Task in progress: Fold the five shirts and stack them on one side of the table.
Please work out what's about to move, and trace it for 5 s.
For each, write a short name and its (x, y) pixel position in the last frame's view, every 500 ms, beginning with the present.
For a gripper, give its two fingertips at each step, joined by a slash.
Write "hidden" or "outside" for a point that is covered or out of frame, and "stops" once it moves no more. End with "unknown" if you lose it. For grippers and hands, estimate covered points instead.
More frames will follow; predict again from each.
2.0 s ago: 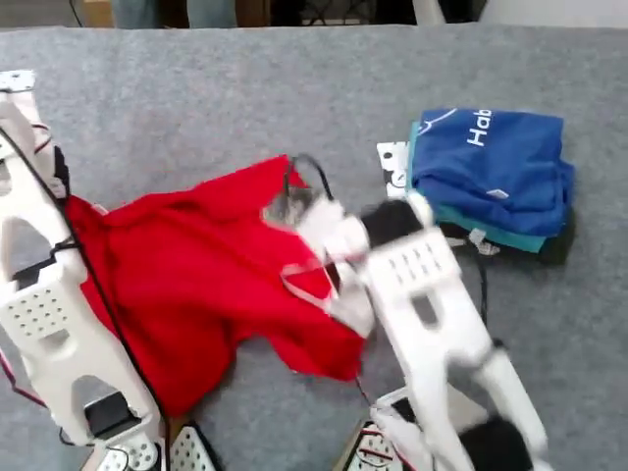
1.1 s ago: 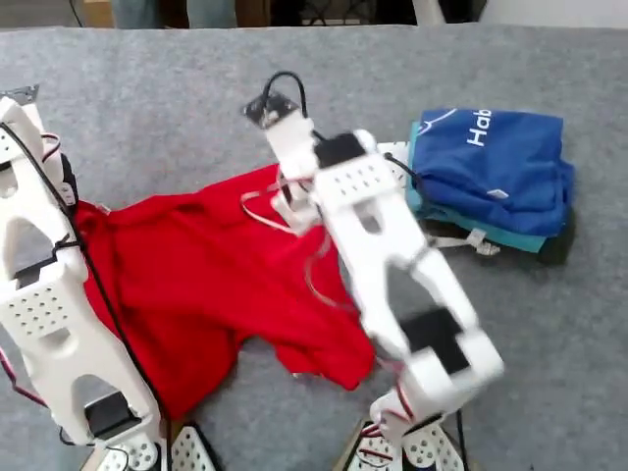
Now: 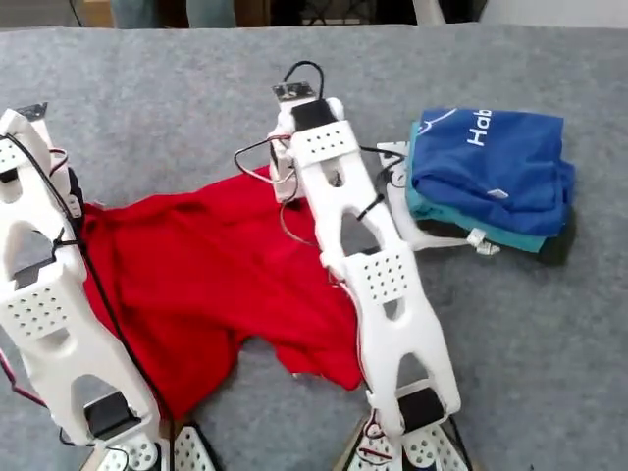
red t-shirt: (212, 278) (212, 278) (212, 278) (212, 278) (212, 278) (212, 278) (212, 276) (213, 270) (214, 262) (216, 255) (257, 276)
left gripper: (80, 214)/(75, 219) (80, 214)/(75, 219) (80, 214)/(75, 219) (80, 214)/(75, 219) (80, 214)/(75, 219) (80, 214)/(75, 219) (83, 208)/(77, 213) (62, 203)/(57, 208) (35, 199)/(31, 203) (7, 195)/(5, 199) outside
right gripper: (286, 191)/(310, 184) (286, 191)/(310, 184) (277, 184)/(302, 177) (282, 184)/(304, 178) (288, 188)/(301, 185) (291, 189)/(298, 186) (291, 182)/(297, 180) (321, 170)/(328, 168) (359, 156)/(368, 154) (398, 143)/(407, 141) outside

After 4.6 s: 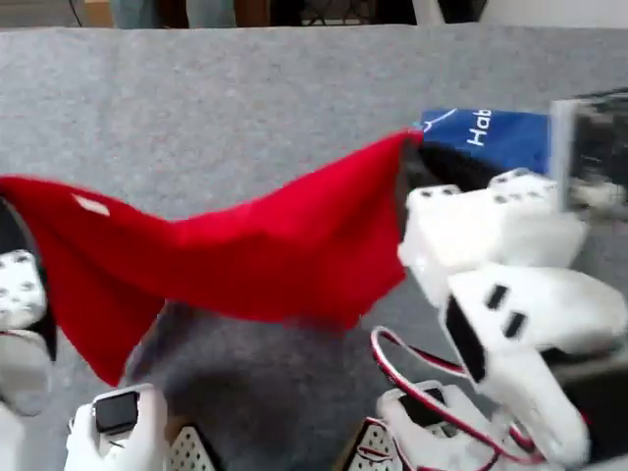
red t-shirt: (216, 253) (267, 281) (318, 309) (353, 329) (264, 263) (201, 202) (192, 190) (198, 228) (197, 239) (208, 209) (248, 222)
left gripper: (2, 194)/(0, 198) outside outside outside outside (18, 85)/(12, 89) (44, 91)/(38, 95) (116, 182)/(109, 184) (51, 198)/(45, 201) outside outside
right gripper: (405, 140)/(415, 138) outside outside outside outside (287, 27)/(295, 25) (280, 36)/(287, 33) (292, 88)/(299, 85) (304, 137)/(311, 134) (354, 64)/(363, 62) (434, 17)/(446, 15)

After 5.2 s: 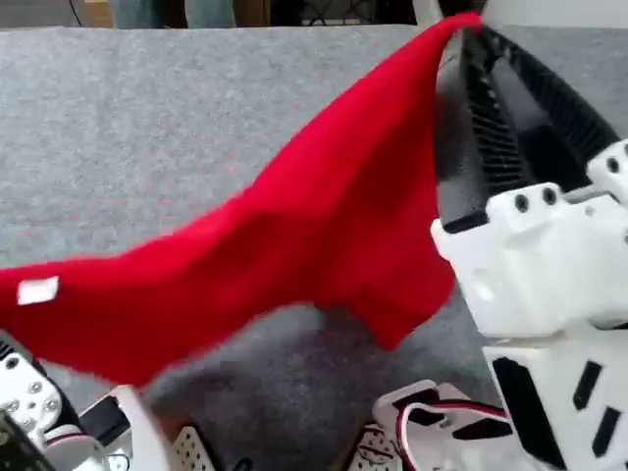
red t-shirt: (270, 245) (221, 250) (186, 211) (172, 184) (180, 225) (179, 238) (180, 242) (181, 244) stops
left gripper: outside outside (0, 142)/(0, 147) outside (74, 243)/(67, 246) (67, 278)/(60, 281) (69, 298)/(63, 301) (75, 313)/(68, 316) (76, 328)/(68, 330) (73, 334)/(63, 336) (66, 304)/(55, 307)
right gripper: (467, 27)/(481, 26) (295, 0)/(304, 0) (248, 3)/(256, 0) (244, 3)/(252, 0) (263, 103)/(270, 100) (290, 174)/(297, 171) (305, 214)/(312, 211) (316, 247)/(322, 245) (320, 268)/(331, 264) (318, 270)/(336, 264) (309, 232)/(326, 227)

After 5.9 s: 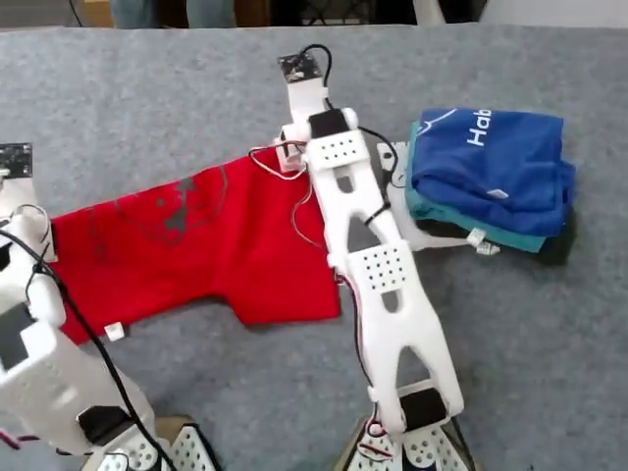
red t-shirt: (182, 245) (183, 241) (184, 240) (184, 240) (184, 240) (184, 240) (184, 240) (181, 240) (176, 235) (168, 231) (167, 230)
left gripper: (54, 250)/(39, 254) (48, 246)/(36, 250) (46, 236)/(33, 240) (59, 269)/(44, 271) (78, 319)/(61, 319) stops
right gripper: (291, 163)/(308, 159) (305, 156)/(323, 152) (324, 127)/(342, 121) (335, 170)/(349, 158) (336, 256)/(345, 235) (316, 297)/(321, 273) (303, 314)/(304, 300) (299, 293)/(300, 285) (286, 245)/(287, 237) (261, 193)/(263, 185) (257, 175)/(263, 161)

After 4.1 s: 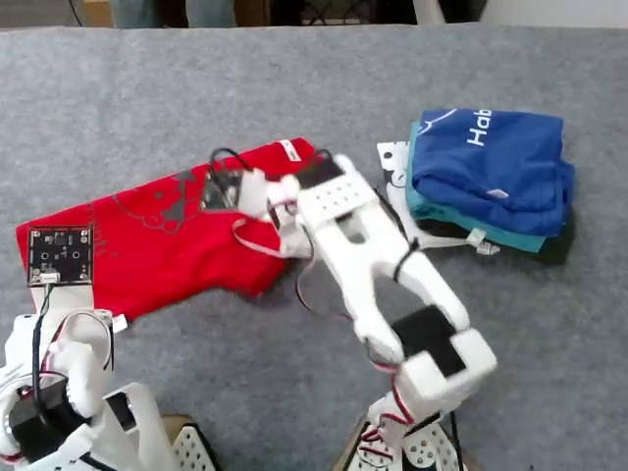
red t-shirt: (175, 235) (167, 230) (167, 230) (167, 230) (167, 230) (167, 230) (164, 230) (136, 239) (100, 249) (124, 239) (153, 229)
left gripper: (78, 319)/(61, 319) (78, 319)/(61, 319) (78, 319)/(61, 319) (78, 319)/(61, 319) (83, 314)/(61, 320) (62, 289)/(36, 304) (69, 281)/(57, 288) (38, 288)/(32, 292) outside outside (162, 190)/(155, 193)
right gripper: (283, 234)/(285, 226) (255, 183)/(257, 175) (257, 173)/(265, 157) (259, 161)/(274, 145) (249, 137)/(265, 122) (226, 178)/(243, 163) (247, 199)/(264, 183) (283, 201)/(300, 183) (314, 175)/(332, 159) (356, 170)/(374, 153) (383, 171)/(400, 153)

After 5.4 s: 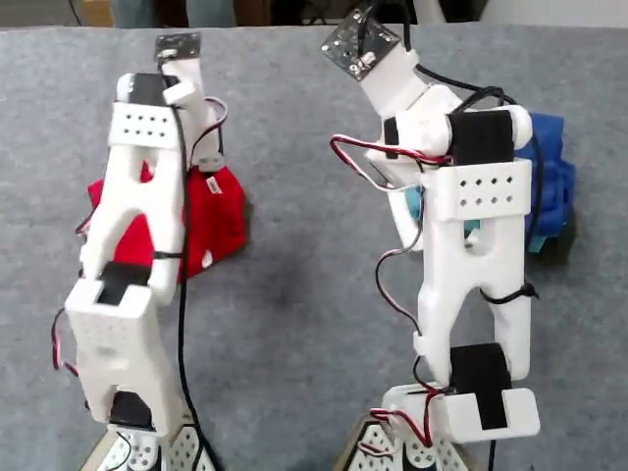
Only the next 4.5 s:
red t-shirt: (165, 226) (171, 222) (172, 221) (173, 221) (174, 220) (174, 220) (174, 220) (174, 220) (174, 219) (182, 218)
left gripper: (218, 169)/(211, 172) (236, 174)/(215, 171) (198, 179)/(178, 177) (147, 184)/(130, 186) (96, 189)/(82, 194) (57, 198)/(45, 202) (25, 236)/(14, 242) (42, 272)/(29, 278) (50, 283)/(38, 289) (51, 285)/(39, 290)
right gripper: (383, 171)/(400, 153) (379, 171)/(397, 153) (340, 184)/(358, 167) (290, 201)/(311, 183) (241, 218)/(263, 200) (235, 215)/(261, 199) (202, 217)/(239, 212) (192, 216)/(224, 222) (199, 217)/(212, 221) (213, 210)/(221, 212)

